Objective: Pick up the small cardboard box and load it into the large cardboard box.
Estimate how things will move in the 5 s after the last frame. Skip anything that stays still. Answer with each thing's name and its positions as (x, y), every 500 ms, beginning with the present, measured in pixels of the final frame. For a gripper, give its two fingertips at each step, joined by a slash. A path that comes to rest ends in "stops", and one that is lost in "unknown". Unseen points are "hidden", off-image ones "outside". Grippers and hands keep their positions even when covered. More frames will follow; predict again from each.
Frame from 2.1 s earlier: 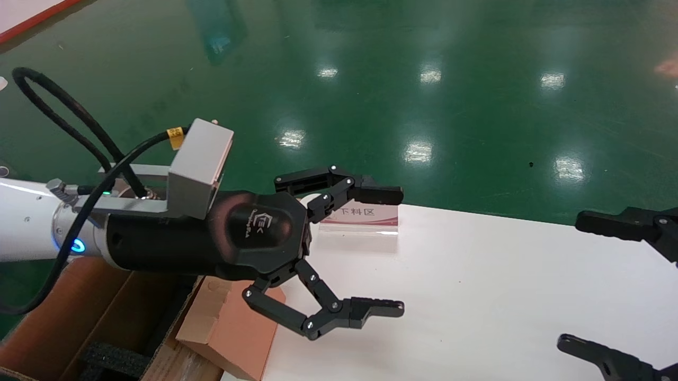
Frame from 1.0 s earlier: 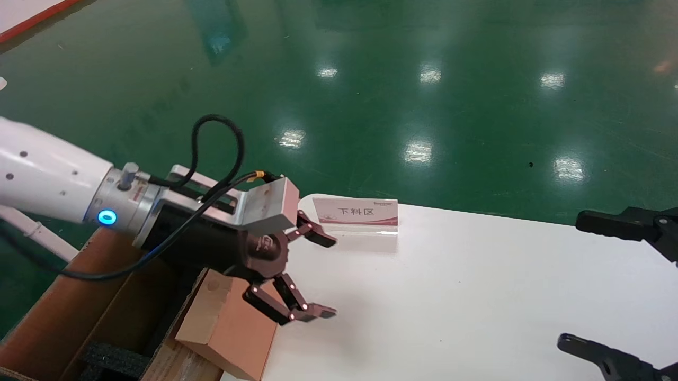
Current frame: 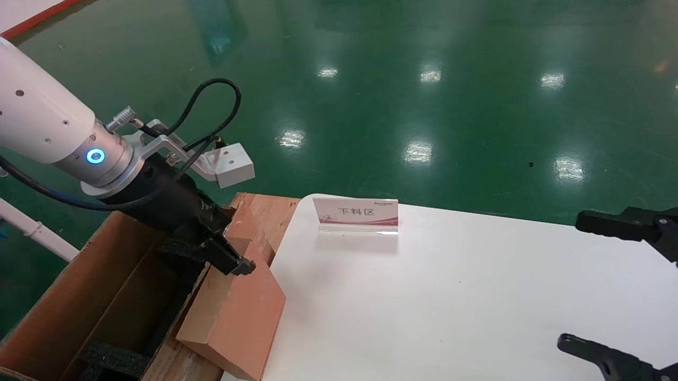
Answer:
small cardboard box: (233, 310) (233, 310) (231, 310) (230, 309) (229, 309) (227, 311) (231, 304) (240, 238) (178, 142) (110, 169) (96, 220)
robot's left gripper: (262, 271)/(249, 229) (245, 288)/(231, 247) (239, 305)/(225, 264) (234, 312)/(221, 270) (234, 311)/(221, 271) (235, 308)/(224, 275) (238, 297)/(232, 279) (249, 223)/(244, 214) (192, 120)/(186, 112) (126, 161)/(121, 154) (100, 222)/(95, 215)

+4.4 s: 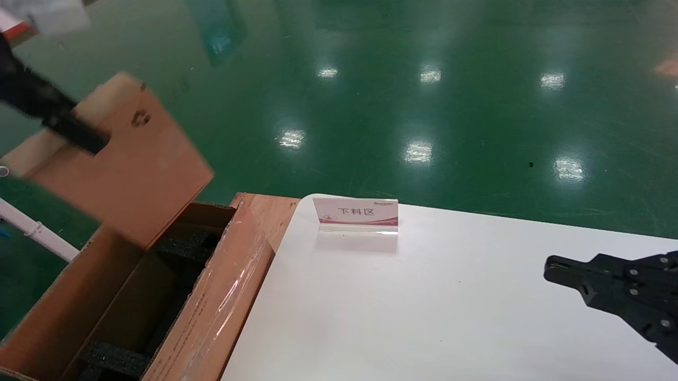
small cardboard box: (112, 159) (99, 210) (86, 260) (84, 273) (83, 273) (82, 267) (84, 268) (90, 278) (90, 284) (99, 287) (118, 298)
robot's left gripper: (137, 144)/(132, 136) (102, 214)/(96, 207) (102, 239)/(96, 234) (100, 248)/(94, 243) (97, 249)/(91, 244) (95, 245)/(89, 240) (96, 243)/(90, 239) (98, 254)/(92, 250) (95, 261)/(89, 256) (97, 263)/(86, 254) (105, 263)/(82, 245)

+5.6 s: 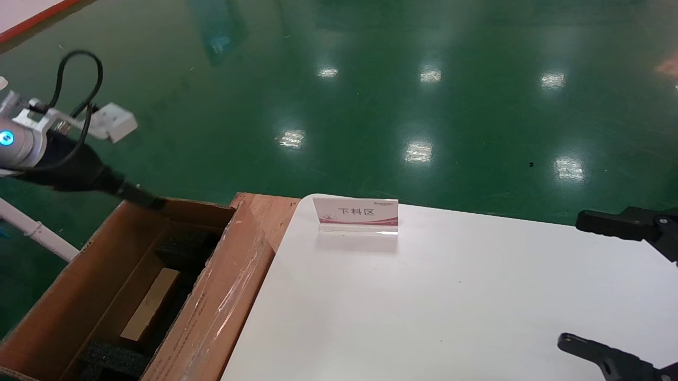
robot's left gripper: (175, 206)/(146, 185) (215, 171)/(186, 148) (278, 192)/(256, 163) (349, 231)/(335, 188) (402, 275)/(396, 209) (412, 310)/(413, 213) (406, 315)/(409, 211) stops

